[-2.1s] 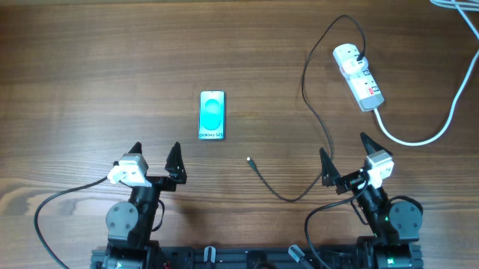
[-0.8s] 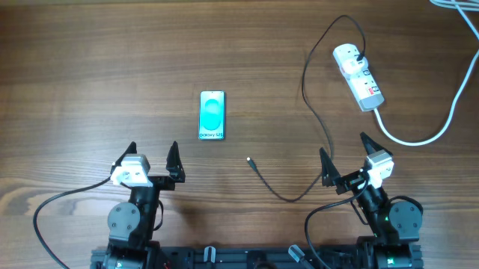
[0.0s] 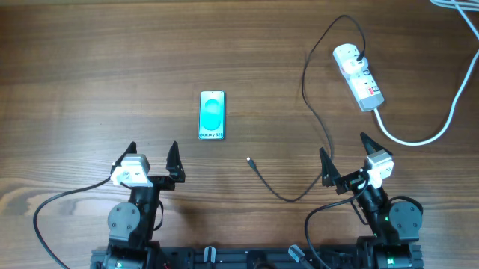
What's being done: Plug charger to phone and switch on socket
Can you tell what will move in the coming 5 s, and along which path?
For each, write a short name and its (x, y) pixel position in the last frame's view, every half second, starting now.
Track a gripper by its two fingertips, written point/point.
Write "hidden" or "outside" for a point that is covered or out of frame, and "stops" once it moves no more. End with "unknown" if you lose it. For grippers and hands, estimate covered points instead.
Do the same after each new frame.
robot's left gripper: (135, 143)/(174, 142) (134, 140)/(173, 140) (145, 142)/(184, 144) (181, 133)/(215, 123) (205, 131)/(205, 131) (216, 139)/(216, 139) (221, 136)/(223, 136) (215, 127)/(218, 126) (213, 139)/(214, 139) (198, 132)/(232, 127) (192, 114)/(225, 111)

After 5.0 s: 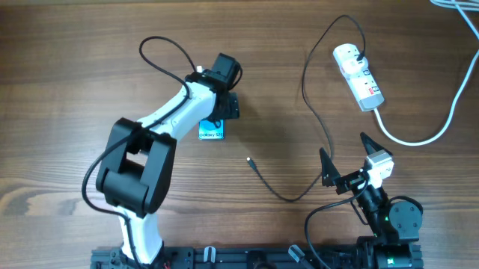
turquoise-screen smartphone: (212, 115) (210, 116) (212, 118) (214, 133) (217, 132) stops
robot's left gripper: (194, 114)/(227, 111) (194, 116)/(224, 113) (200, 117)/(222, 115) (202, 134)/(232, 129) (204, 132)/(231, 129) (207, 135)/(240, 132) (206, 134)/(239, 132) (207, 131)/(239, 128) (205, 135)/(235, 133) (208, 131)/(231, 129) (208, 131)/(231, 128)

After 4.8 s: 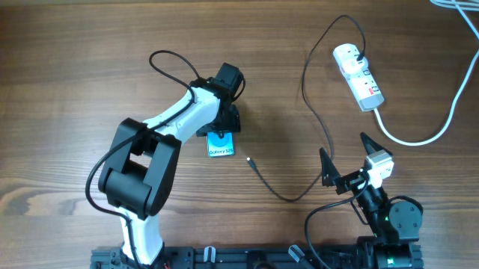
turquoise-screen smartphone: (219, 132) (216, 131) (222, 129) (223, 130) (223, 131) (223, 132) (223, 131) (222, 131) (224, 130) (228, 109) (230, 96)
robot's left gripper: (208, 130)/(231, 128) (207, 129)/(227, 125) (214, 129)/(233, 124) (214, 130)/(234, 125) (214, 130)/(234, 125) (214, 130)/(234, 125) (214, 130)/(234, 125) (214, 130)/(233, 125) (210, 130)/(236, 124) (230, 111)/(241, 103) (246, 97)/(248, 90)
robot's right gripper: (322, 149)/(359, 134) (322, 149)/(359, 134) (318, 149)/(345, 138) (311, 92)/(334, 98) (245, 120)/(264, 118) (226, 141)/(245, 137) (220, 144)/(230, 142) (222, 144)/(227, 144) (226, 142)/(226, 142) (235, 123)/(235, 123) (231, 115)/(231, 115)

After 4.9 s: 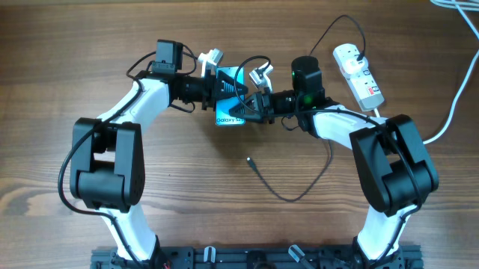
turquoise-screen smartphone: (230, 96) (231, 95) (232, 95) (233, 95) (234, 95) (233, 95) (230, 100) (228, 113) (228, 119) (225, 118) (223, 117)
robot's left gripper: (245, 98)/(248, 91) (247, 94)/(248, 90) (246, 94)/(246, 88) (240, 91)/(240, 86) (242, 92)/(243, 89) (241, 90)/(241, 90) (238, 96)/(238, 96) (230, 114)/(231, 114) (235, 118)/(236, 117) (230, 115)/(230, 115) (229, 116)/(229, 115)
robot's right gripper: (231, 114)/(231, 114) (231, 114)/(231, 114) (234, 114)/(234, 114) (234, 114)/(234, 114) (234, 114)/(234, 115) (234, 109)/(235, 117) (248, 92)/(250, 101) (250, 127)/(271, 132) (265, 141)/(299, 136) (257, 158)/(258, 157) (254, 167)/(258, 164)

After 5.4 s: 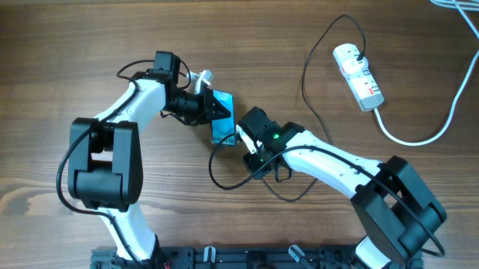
turquoise-screen smartphone: (223, 117) (223, 117) (224, 114) (231, 101) (222, 82) (222, 75) (230, 74) (232, 71) stops
black charger cable plug: hidden hidden hidden (241, 147) (239, 128) (238, 116) (235, 111) (235, 109) stops
robot's left gripper: (229, 116)/(229, 115) (229, 116)/(229, 115) (229, 116)/(229, 115) (240, 98)/(240, 98) (234, 79)/(234, 78) (227, 68)/(227, 67) (240, 69)/(240, 68) stops
robot's right gripper: (253, 167)/(258, 163) (253, 167)/(258, 164) (256, 168)/(256, 167) (244, 150)/(244, 150) (237, 137)/(237, 137) (236, 123)/(236, 123) (235, 117)/(236, 117) stops

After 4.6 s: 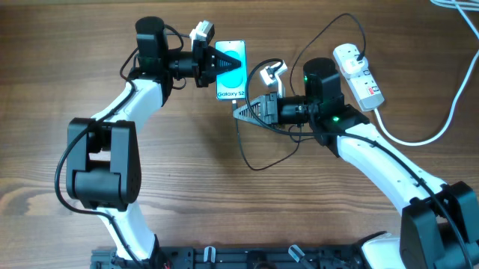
turquoise-screen smartphone: (231, 69) (231, 69) (231, 69) (232, 68) (235, 67) (234, 66) (234, 65) (230, 69) (222, 84) (228, 97) (236, 103)
black charger cable plug: (235, 108) (234, 107) (234, 106) (235, 105) (236, 106) (235, 106) (235, 105) (240, 113) (248, 156) (243, 171) (239, 167)
robot's left gripper: (240, 66)/(240, 65) (240, 66)/(240, 66) (240, 66)/(241, 65) (242, 64)/(242, 63) (244, 64)/(244, 63) (243, 64)/(243, 63) (243, 62)/(243, 61) (242, 60)/(242, 59) (232, 86)/(232, 86) (242, 97)/(243, 97) (244, 97)/(245, 96)
robot's right gripper: (235, 114)/(235, 114) (235, 113)/(235, 114) (235, 113)/(235, 113) (235, 112)/(235, 112) (235, 112)/(235, 113) (235, 112)/(235, 113) (235, 111)/(235, 111) (237, 116)/(237, 116) (253, 166)/(253, 166) (242, 173)/(242, 173) (242, 175)/(242, 175)

